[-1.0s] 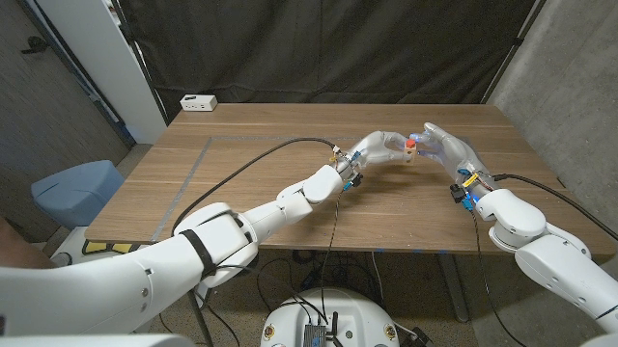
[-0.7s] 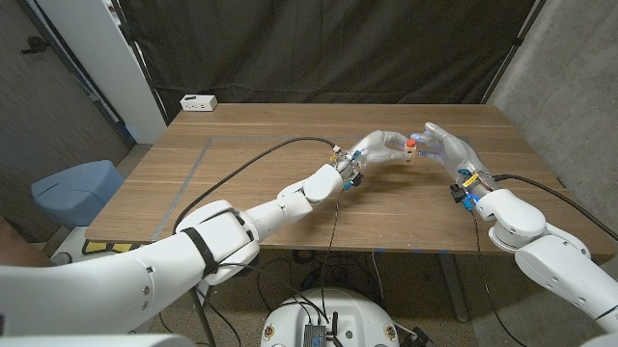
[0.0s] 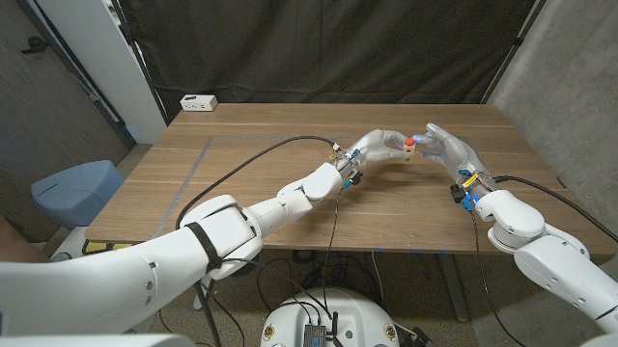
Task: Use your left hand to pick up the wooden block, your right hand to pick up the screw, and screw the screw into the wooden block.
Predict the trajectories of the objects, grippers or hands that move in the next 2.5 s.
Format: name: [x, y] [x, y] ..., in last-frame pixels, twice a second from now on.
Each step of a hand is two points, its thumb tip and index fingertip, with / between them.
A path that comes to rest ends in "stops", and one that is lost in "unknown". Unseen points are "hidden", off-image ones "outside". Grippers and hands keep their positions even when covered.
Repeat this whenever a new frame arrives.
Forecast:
wooden block with holes: [408, 152] [407, 151] [404, 150] [403, 149] [399, 147] [394, 146]
orange-red screw: [409, 142] [408, 141] [405, 141] [404, 140] [400, 138] [395, 136]
left robot hand: [406, 155]/[408, 147] [405, 153]/[407, 147] [403, 153]/[404, 145] [401, 152]/[403, 145] [397, 150]/[399, 142] [392, 149]/[394, 141]

